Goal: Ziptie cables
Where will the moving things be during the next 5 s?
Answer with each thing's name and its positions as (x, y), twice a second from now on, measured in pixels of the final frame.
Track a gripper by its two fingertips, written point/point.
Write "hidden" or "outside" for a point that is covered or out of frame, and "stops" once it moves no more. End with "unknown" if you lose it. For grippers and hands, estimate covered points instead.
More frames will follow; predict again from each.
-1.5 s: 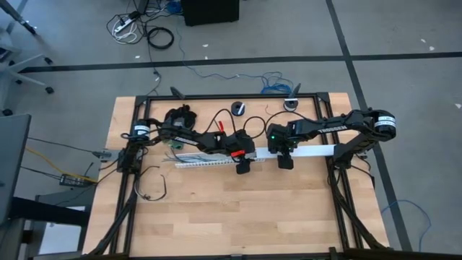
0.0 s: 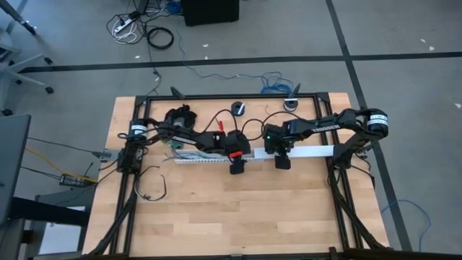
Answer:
robot's left gripper: (246, 149)/(247, 160) (234, 149)/(235, 161) (236, 149)/(238, 160) (240, 149)/(242, 159) (243, 149)/(245, 160) (244, 149)/(246, 160) (239, 150)/(240, 163) (245, 150)/(246, 163) (249, 148)/(250, 161) stops

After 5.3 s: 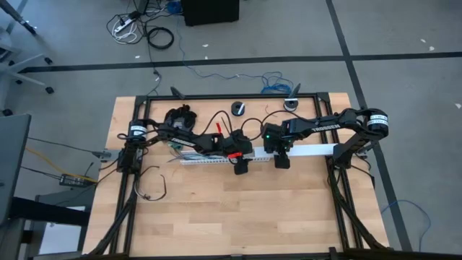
robot's left gripper: (251, 148)/(252, 159) (252, 149)/(253, 160) (253, 148)/(254, 159) (252, 149)/(254, 159) (252, 147)/(253, 157) (249, 146)/(250, 157) (245, 148)/(245, 160) (239, 148)/(240, 159) (244, 146)/(245, 157) stops

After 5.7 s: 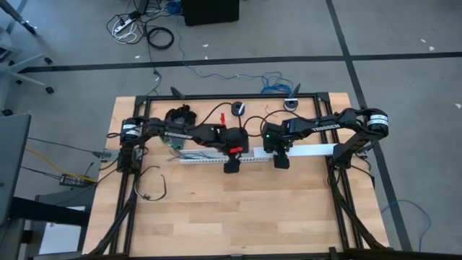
black zip tie: (240, 139) (242, 139) (243, 139) (243, 139) (242, 139) (241, 138) (237, 136) (236, 136) (236, 136) (241, 142) (245, 147)
robot's left gripper: (241, 149)/(241, 162) (244, 147)/(244, 160) (245, 147)/(244, 161) (248, 147)/(248, 160) (249, 148)/(249, 159) (250, 148)/(250, 158) (252, 147)/(252, 158) (251, 148)/(251, 161) (240, 149)/(240, 162) (240, 150)/(240, 162) (244, 150)/(244, 162)

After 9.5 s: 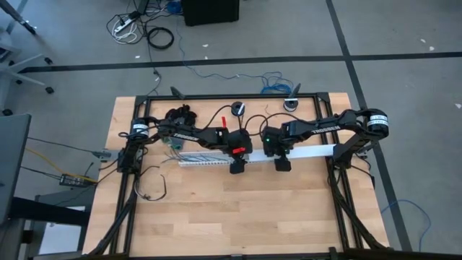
robot's left gripper: (247, 151)/(247, 161) (246, 151)/(246, 161) (246, 150)/(247, 161) (249, 150)/(249, 161) (251, 150)/(251, 161) (250, 149)/(250, 160) (247, 148)/(247, 161) (233, 151)/(232, 165) (220, 149)/(222, 163) (212, 155)/(215, 168) (212, 153)/(213, 167)

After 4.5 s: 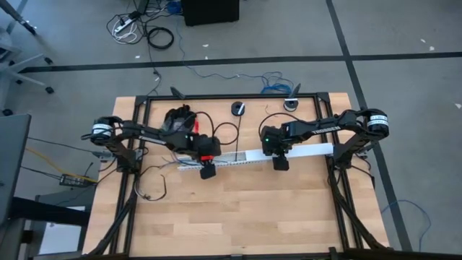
robot's left gripper: (212, 155)/(215, 168) (212, 153)/(213, 167) (212, 155)/(213, 166) (216, 155)/(217, 166) (216, 155)/(217, 166) (218, 155)/(219, 165) (222, 156)/(223, 168) (233, 157)/(234, 170) stops

